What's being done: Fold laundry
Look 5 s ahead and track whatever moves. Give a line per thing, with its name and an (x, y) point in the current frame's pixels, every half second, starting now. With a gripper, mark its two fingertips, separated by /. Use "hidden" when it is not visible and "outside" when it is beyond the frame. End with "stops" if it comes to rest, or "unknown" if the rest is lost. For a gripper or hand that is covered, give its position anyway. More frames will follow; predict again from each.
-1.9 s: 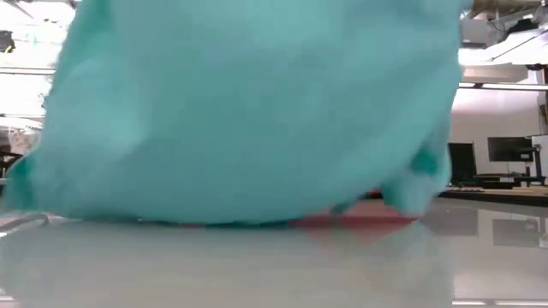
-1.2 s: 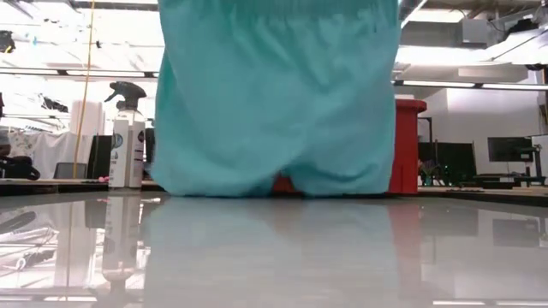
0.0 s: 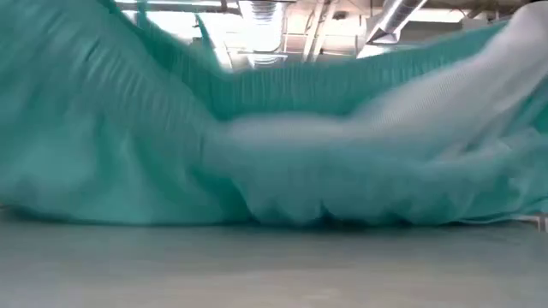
turquoise shorts: (265, 137) (271, 187) (274, 210) (274, 210) (274, 209) (276, 201) (282, 181) (243, 168) (234, 169) (228, 171) (229, 175)
robot's right gripper: outside/(543, 45) outside outside outside outside (474, 140)/(471, 139) (380, 97)/(380, 97) (335, 88)/(335, 88) (327, 94)/(327, 94) stops

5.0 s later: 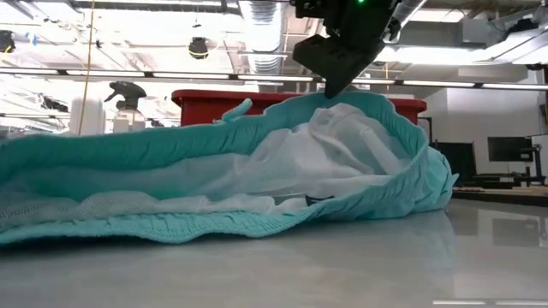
turquoise shorts: (230, 175) (227, 174) (225, 175) (228, 177) (231, 179) (234, 176) (228, 159) (237, 160) (260, 177) (270, 184) (270, 184)
robot's left gripper: outside outside outside outside/(12, 142) outside outside (50, 50)/(50, 50) outside outside outside outside
robot's right gripper: (330, 94)/(330, 94) (327, 96)/(327, 96) (326, 98)/(326, 98) (323, 99)/(323, 98) (323, 100)/(323, 100) (348, 99)/(348, 98) (364, 99)/(364, 99) (404, 104)/(404, 103) (414, 103)/(414, 103) (410, 102)/(410, 101) (409, 102)/(409, 101)

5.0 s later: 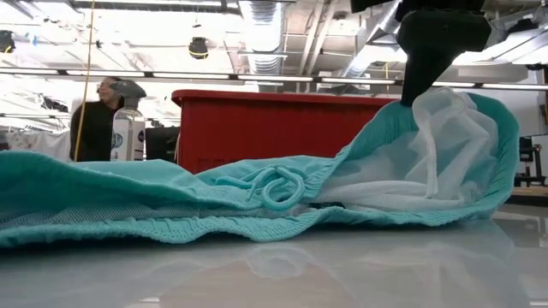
turquoise shorts: (270, 184) (270, 184) (270, 185) (267, 182) (266, 182) (267, 182) (267, 182) (267, 182) (261, 188) (254, 190) (255, 189)
robot's left gripper: outside outside outside (10, 212)/outside outside outside outside outside outside outside outside
robot's right gripper: (409, 102)/(409, 101) (409, 102)/(409, 101) (407, 103)/(407, 102) (407, 103)/(407, 103) (430, 107)/(427, 103) (489, 54)/(467, 51) (441, 73)/(437, 72) (430, 100)/(429, 100) (403, 176)/(403, 176) (415, 184)/(412, 178) (438, 106)/(422, 100)

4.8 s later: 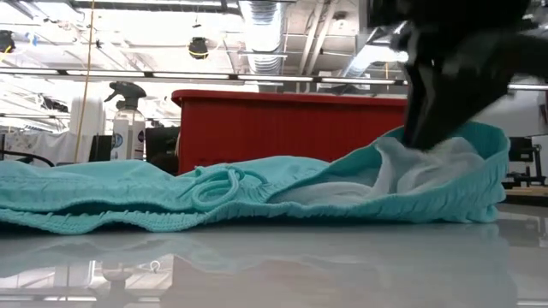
turquoise shorts: (255, 189) (255, 189) (255, 189) (253, 190) (251, 189) (250, 188) (250, 188) (249, 189) (247, 190) (255, 187) (261, 164)
robot's right gripper: (414, 149)/(404, 139) (451, 83)/(437, 77) (383, 103)/(383, 103) (396, 180)/(396, 180) (384, 185)/(383, 183) (443, 118)/(441, 117) outside/(533, 113) (528, 173)/(477, 136) (490, 186)/(453, 154) (480, 167)/(478, 166) (524, 75)/(522, 74)

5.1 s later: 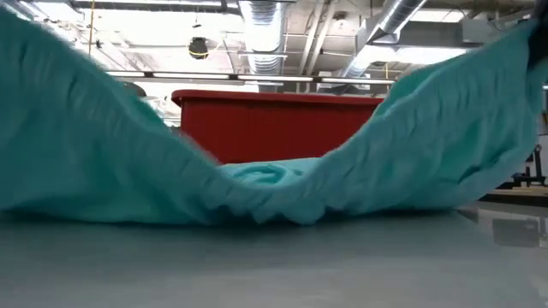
turquoise shorts: (261, 158) (261, 103) (291, 98) (278, 98) (299, 95) (302, 95) (291, 100) (274, 112) (274, 135) (274, 154) (274, 154)
robot's right gripper: (527, 53)/(525, 53) outside outside outside outside outside outside outside outside outside outside

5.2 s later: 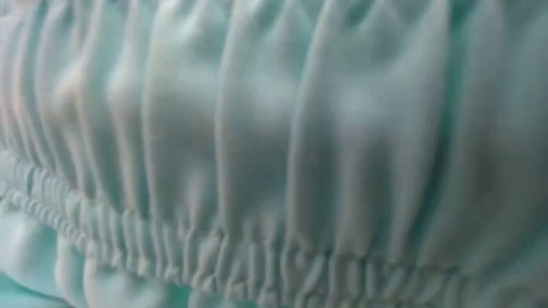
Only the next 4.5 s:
turquoise shorts: (274, 154) (274, 154) (274, 154) (274, 154) (283, 169) (295, 188) (300, 195) stops
robot's left gripper: outside outside outside (84, 138)/(84, 138) (100, 224)/(100, 224) (178, 183)/(178, 183) (194, 37)/(190, 33) (182, 74)/(157, 69) (177, 123)/(151, 131) (143, 167)/(114, 181)
robot's right gripper: outside outside outside outside (526, 247)/(526, 247) (411, 164)/(410, 162) (458, 73)/(444, 75) (423, 169)/(391, 156) (382, 183)/(365, 169) (380, 196)/(368, 180)

